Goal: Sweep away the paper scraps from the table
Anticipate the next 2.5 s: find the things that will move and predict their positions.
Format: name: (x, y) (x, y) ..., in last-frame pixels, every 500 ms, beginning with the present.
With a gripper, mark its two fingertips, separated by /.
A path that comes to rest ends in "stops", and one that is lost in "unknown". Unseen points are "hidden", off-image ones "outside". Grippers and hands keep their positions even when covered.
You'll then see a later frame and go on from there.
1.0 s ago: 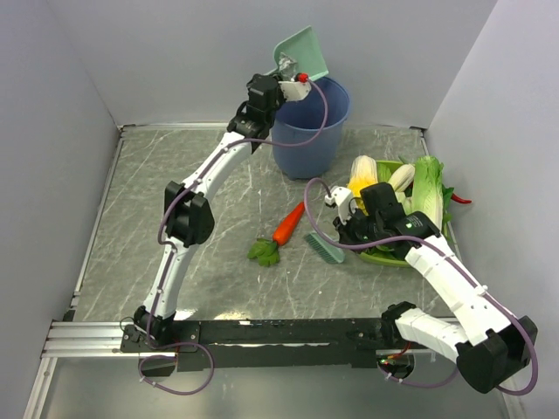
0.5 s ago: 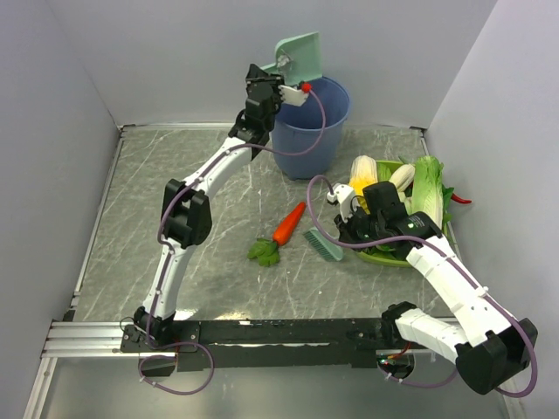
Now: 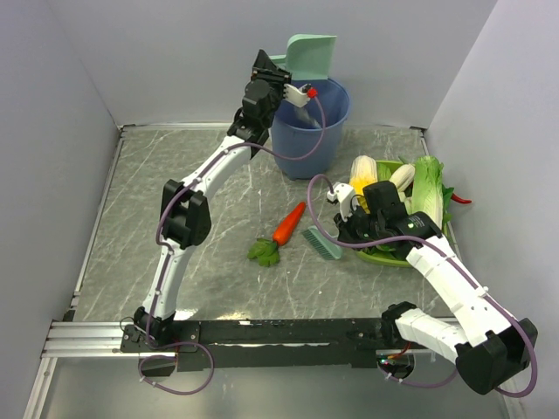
mint green dustpan: (308, 57) (249, 40) (208, 72) (213, 172) (222, 202) (223, 213)
mint green hand brush: (328, 242) (328, 237) (330, 221) (335, 196) hidden (321, 253)
robot's left gripper: (264, 54)/(264, 59) (250, 40)/(253, 46) (157, 103)/(165, 108) (181, 206)/(187, 209) (193, 235)/(198, 237) (189, 239)/(203, 246)
robot's right gripper: (339, 239)/(340, 238) (339, 238)/(339, 237) (342, 223)/(342, 222) (342, 198)/(342, 197) (331, 226)/(331, 225) (335, 267)/(336, 240)

